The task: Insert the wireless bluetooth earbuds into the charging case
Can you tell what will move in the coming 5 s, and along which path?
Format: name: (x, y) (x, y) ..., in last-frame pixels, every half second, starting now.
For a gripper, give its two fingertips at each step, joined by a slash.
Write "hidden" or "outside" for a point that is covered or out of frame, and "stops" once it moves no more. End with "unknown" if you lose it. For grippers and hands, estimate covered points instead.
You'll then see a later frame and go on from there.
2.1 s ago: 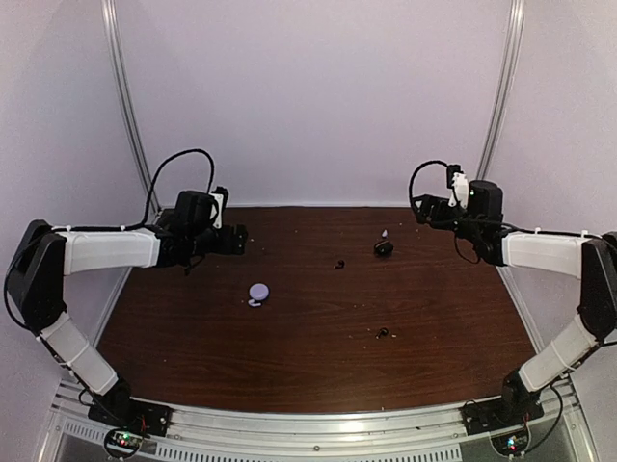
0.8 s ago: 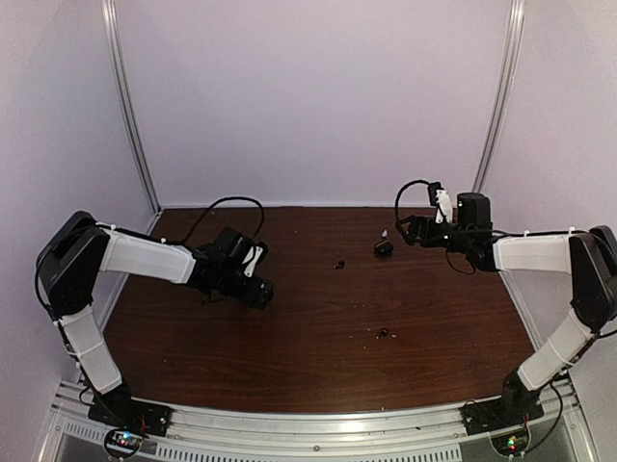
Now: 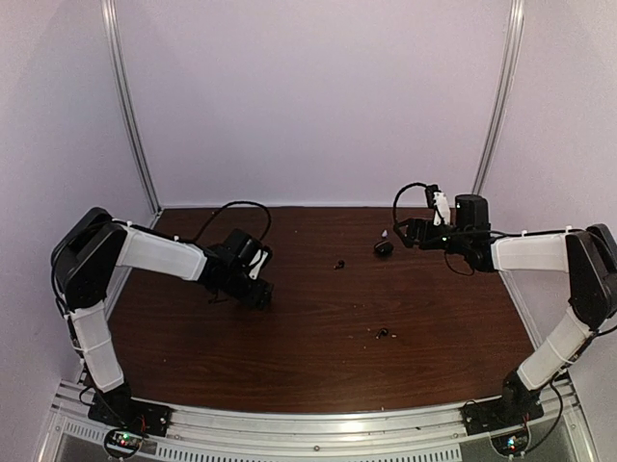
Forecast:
purple charging case: hidden hidden hidden (297, 280) (300, 288) (307, 301) (309, 309) (310, 311) (309, 295) (320, 238) (317, 243)
robot's left gripper: (247, 289)/(269, 299) (256, 283)/(272, 290) (276, 263)/(288, 271) (293, 269)/(303, 290) (297, 273)/(302, 299) (306, 290)/(307, 316) (310, 297)/(310, 324) (311, 299)/(310, 325) (299, 277)/(306, 316) (291, 244)/(313, 282) (303, 235)/(324, 267)
robot's right gripper: (394, 228)/(419, 228) (387, 233)/(411, 232) (361, 253)/(383, 244) (353, 252)/(370, 244) (341, 275)/(348, 269) (327, 293)/(329, 289) (313, 309)/(316, 306) (312, 313)/(313, 312) (316, 294)/(317, 293) (324, 237)/(325, 237) (319, 243)/(321, 244)

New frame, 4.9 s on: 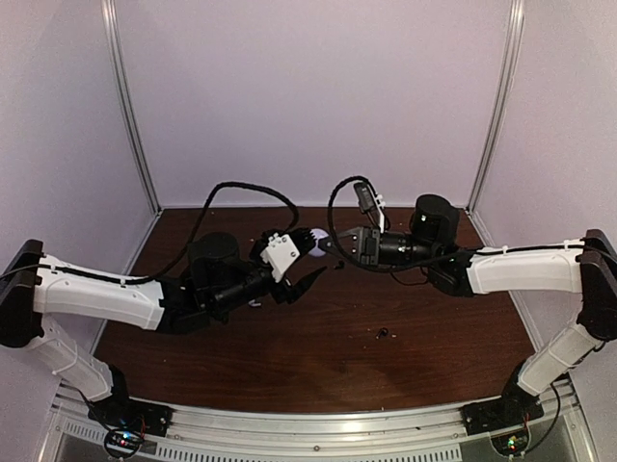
purple charging case: (317, 243) (317, 245) (317, 246) (329, 257) (326, 359) (317, 367) (317, 367) (318, 366) stops
robot's left gripper: (302, 235)/(324, 267) (307, 239)/(321, 260) (308, 238)/(322, 259) (309, 247)/(318, 271) (304, 263)/(309, 290) (305, 310)/(307, 339) (312, 345)/(310, 376) (317, 347)/(313, 379) (313, 356)/(313, 386) (298, 337)/(306, 361) (301, 341)/(305, 371)
robot's right gripper: (319, 243)/(321, 243) (319, 247)/(320, 247) (319, 248)/(320, 248) (319, 263)/(321, 262) (328, 280)/(331, 278) (359, 277)/(365, 276) (368, 274)/(375, 272) (371, 274)/(378, 273) (374, 275)/(380, 273) stops

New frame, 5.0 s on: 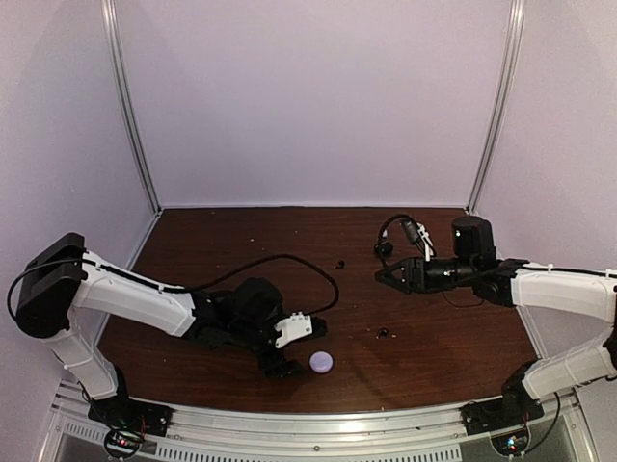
purple charging case: (321, 362) (321, 362) (325, 361) (326, 361) (327, 361) (329, 361) (327, 325) (306, 324) (299, 327) (300, 329) (302, 331)
robot's left gripper: (300, 341)/(305, 371) (312, 331)/(308, 364) (322, 340)/(313, 368) (328, 344)/(318, 372) (328, 351)/(319, 374) (329, 353)/(322, 371) (330, 317)/(324, 337) (311, 317)/(298, 335) (302, 325)/(285, 339) (306, 326)/(289, 338) (310, 327)/(294, 337)
robot's right gripper: (376, 276)/(383, 274) (376, 276)/(383, 275) (379, 276)/(385, 274) (382, 273)/(388, 271) (386, 271)/(392, 269) (389, 268)/(395, 266) (400, 261)/(405, 254) (362, 269)/(362, 249) (330, 332)/(325, 306) (315, 347)/(310, 316) (309, 344)/(305, 319)

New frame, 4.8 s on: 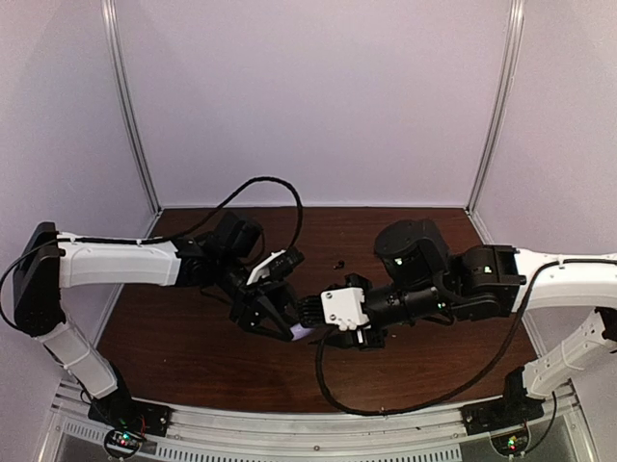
purple charging case: (302, 330) (304, 333) hidden hidden hidden hidden (310, 273) (302, 286) stops
robot's left gripper: (308, 327)/(291, 338) (311, 329)/(295, 338) (315, 333)/(300, 341) (315, 334)/(300, 341) (320, 330)/(292, 345) (276, 242)/(274, 277) (260, 243)/(269, 284) (293, 283)/(291, 315) (299, 285)/(297, 307) (302, 288)/(301, 305) (303, 294)/(302, 304)
robot's right gripper: (309, 343)/(305, 316) (309, 342)/(305, 322) (311, 342)/(308, 323) (313, 341)/(311, 327) (313, 339)/(311, 328) (320, 313)/(320, 302) (318, 278)/(319, 269) (309, 290)/(309, 282) stops

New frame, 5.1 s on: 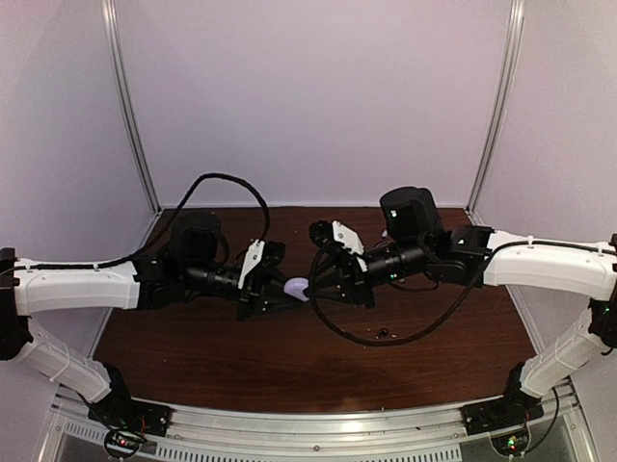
purple charging case: (298, 289) (295, 284) (295, 285) (290, 271) (286, 261) (284, 257) (284, 257) (283, 258) (283, 259) (281, 254) (273, 259)
purple earbud: (385, 234) (385, 234) hidden (385, 234) (385, 234) (385, 234) hidden hidden hidden hidden (335, 275)
robot's left gripper: (303, 294)/(302, 304) (301, 290)/(300, 301) (299, 293)/(297, 303) (296, 282)/(296, 292) (290, 266)/(291, 275) (289, 265)/(290, 275) (288, 265)/(289, 275) (288, 266)/(289, 276) (287, 267)/(289, 276) (285, 262)/(287, 271) (277, 267)/(279, 275)
robot's right gripper: (306, 292)/(306, 282) (305, 290)/(305, 273) (309, 268)/(313, 252) (342, 220)/(352, 208) (375, 212)/(390, 210) (380, 224)/(395, 222) (382, 236)/(394, 234) (383, 234)/(393, 232) (387, 234)/(390, 234) (382, 217)/(385, 216) (342, 270)/(345, 268)

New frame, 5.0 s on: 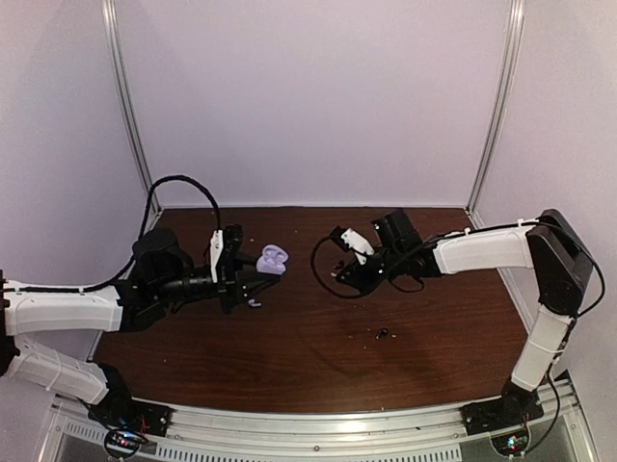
purple charging case: (272, 260) (257, 268) (258, 281) (260, 287) (255, 283) (249, 277) (248, 277) (249, 277) (249, 279) (256, 291) (266, 298)
purple earbud: (335, 275) (322, 316) (321, 310) (323, 309) (317, 321) (305, 335) (304, 338) (305, 338) (307, 336) (314, 308) (313, 303)
robot's left gripper: (276, 268)/(278, 276) (260, 271)/(263, 280) (262, 290)/(265, 300) (263, 300)/(265, 310) (257, 285)/(260, 295) (251, 280)/(255, 290) (252, 281)/(256, 290) (253, 281)/(257, 290) (253, 280)/(257, 290) (260, 295)/(262, 306) (267, 304)/(268, 315)
robot's right gripper: (339, 277)/(342, 275) (322, 326)/(324, 323) (322, 305)/(323, 301) (324, 304)/(325, 300) (324, 331)/(326, 327) (308, 340)/(310, 335) (307, 347)/(311, 335) (305, 345)/(309, 334) (308, 340)/(309, 336) (317, 308)/(319, 303) (316, 309)/(317, 302)

